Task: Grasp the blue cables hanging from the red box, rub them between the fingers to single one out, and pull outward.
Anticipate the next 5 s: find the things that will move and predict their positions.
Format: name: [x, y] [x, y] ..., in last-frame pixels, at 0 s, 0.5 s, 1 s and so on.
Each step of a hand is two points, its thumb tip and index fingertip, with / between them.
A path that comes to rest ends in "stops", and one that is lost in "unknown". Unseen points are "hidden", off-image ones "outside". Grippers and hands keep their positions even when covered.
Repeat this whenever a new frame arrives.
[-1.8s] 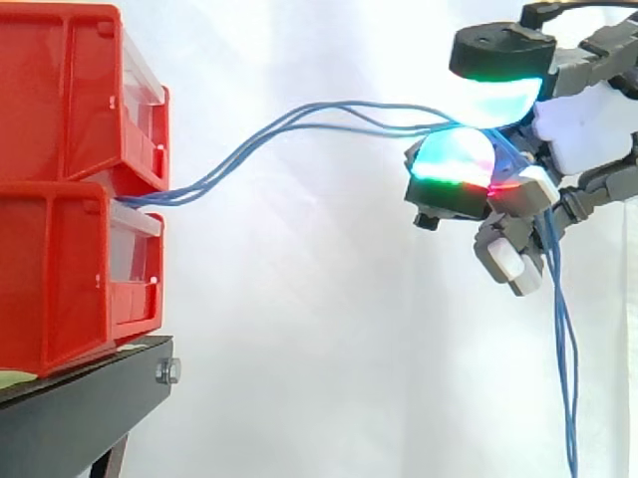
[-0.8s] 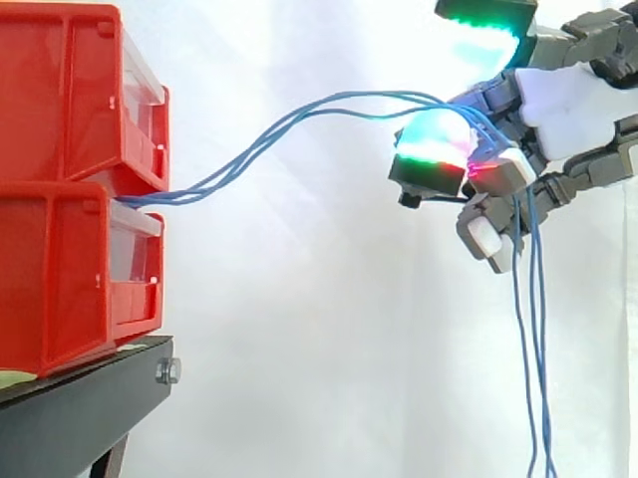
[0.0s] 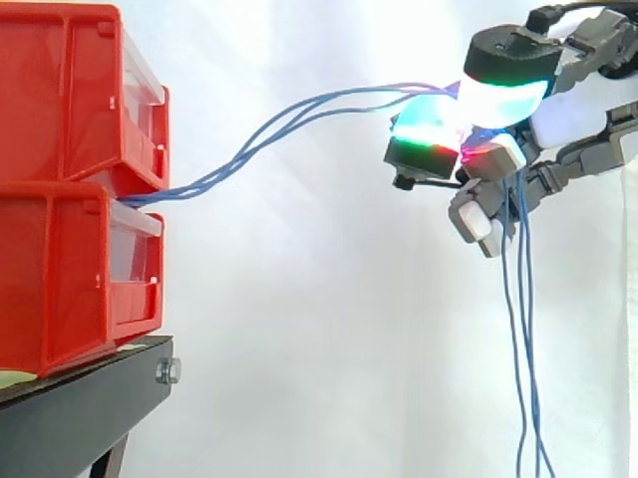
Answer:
bundle of blue cables: [389, 106] [397, 97] [397, 99] [394, 102] [391, 106] [397, 111] [397, 114] stops
five-fingered robot hand: [483, 117]/[439, 104] [454, 65]/[437, 97] [457, 81]/[439, 102] [480, 87]/[448, 93] [504, 92]/[457, 85] [506, 90]/[461, 86] [503, 87]/[461, 88] [501, 79]/[462, 89] [500, 76]/[463, 90] [498, 78]/[463, 91] [494, 81]/[462, 92]

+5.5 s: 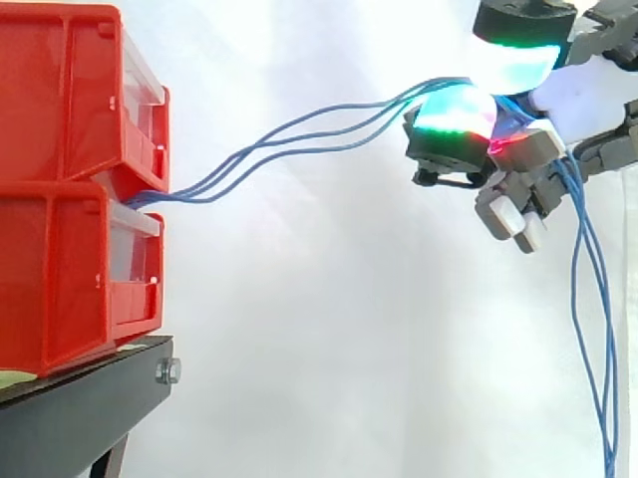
bundle of blue cables: [394, 117] [397, 126] [394, 135] [375, 147] [379, 150] [384, 153] [388, 153] [390, 147] [393, 142] stops
five-fingered robot hand: [490, 85]/[461, 94] [505, 87]/[471, 96] [516, 95]/[480, 105] [516, 119]/[485, 135] [516, 133]/[490, 150] [516, 146]/[494, 165] [519, 150]/[495, 166] [524, 137]/[491, 147] [530, 125]/[488, 127] [526, 115]/[485, 119] [516, 103]/[487, 119]

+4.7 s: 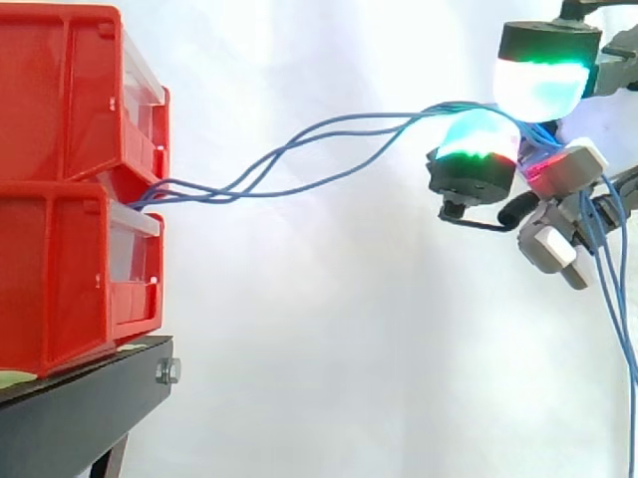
bundle of blue cables: [391, 141] [397, 142] [396, 151] [395, 160] [394, 168] [392, 169] [391, 171] [391, 179] [391, 188] [391, 197] [391, 195]
five-fingered robot hand: [522, 112]/[484, 118] [511, 98]/[488, 119] [532, 120]/[491, 133] [552, 142]/[493, 146] [564, 159]/[495, 158] [543, 156]/[495, 164] [523, 153]/[496, 170] [509, 167]/[483, 181] [498, 186]/[467, 192] [486, 204]/[451, 204] [477, 196]/[453, 205]

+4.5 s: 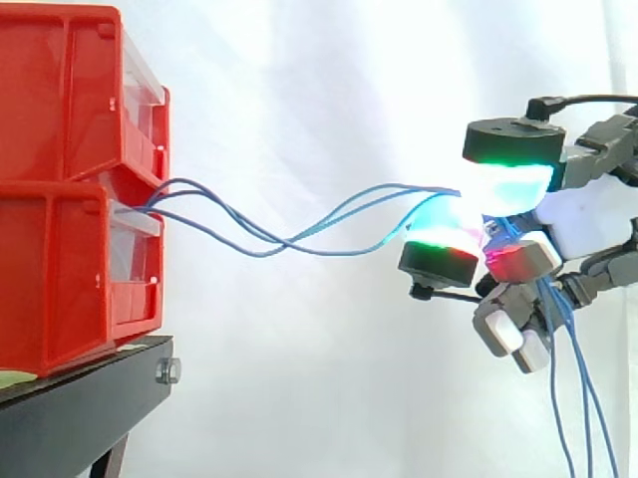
five-fingered robot hand: [486, 204]/[451, 204] [477, 196]/[453, 205] [468, 189]/[456, 206] [461, 182]/[457, 205] [455, 176]/[457, 204] [460, 180]/[460, 205] [475, 189]/[463, 204] [478, 185]/[457, 201] [439, 155]/[445, 204] [463, 185]/[454, 203] [469, 177]/[451, 199]

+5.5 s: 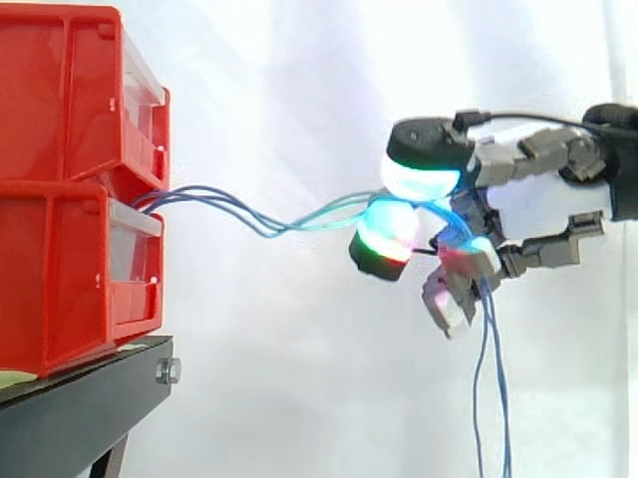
bundle of blue cables: [349, 219] [322, 248] [316, 270] [324, 260] [338, 282] [339, 295] [365, 269] [391, 263] [364, 261] [377, 223] [397, 183]
five-fingered robot hand: [407, 193]/[391, 209] [395, 243]/[378, 259] [400, 282]/[377, 295] [397, 273]/[369, 274] [402, 279]/[381, 307] [411, 298]/[387, 307] [417, 247]/[401, 270] [440, 233]/[434, 283] [475, 277]/[442, 278] [488, 237]/[446, 226] [478, 170]/[451, 185]

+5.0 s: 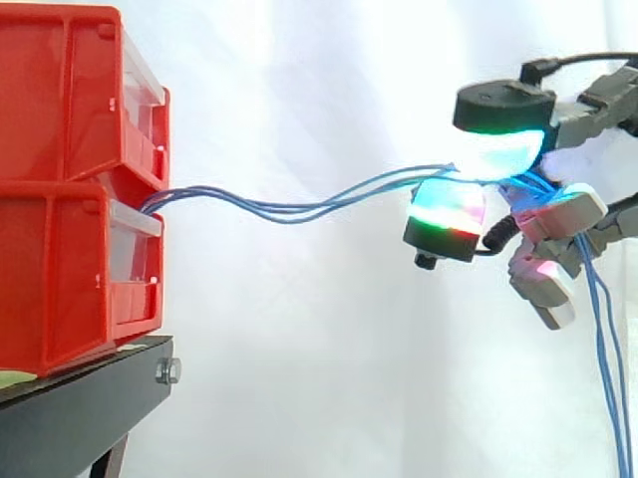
bundle of blue cables: [397, 183] [384, 147] [384, 149] [390, 149] [388, 138] [397, 134] [401, 132] [392, 127] [398, 127] stops
five-fingered robot hand: [478, 170]/[451, 185] [463, 116]/[442, 147] [457, 125]/[445, 149] [474, 134]/[448, 146] [480, 119]/[446, 126] [473, 100]/[446, 122] [464, 95]/[443, 123] [474, 107]/[443, 119] [491, 114]/[441, 107] [473, 81]/[440, 104] [463, 83]/[439, 104]

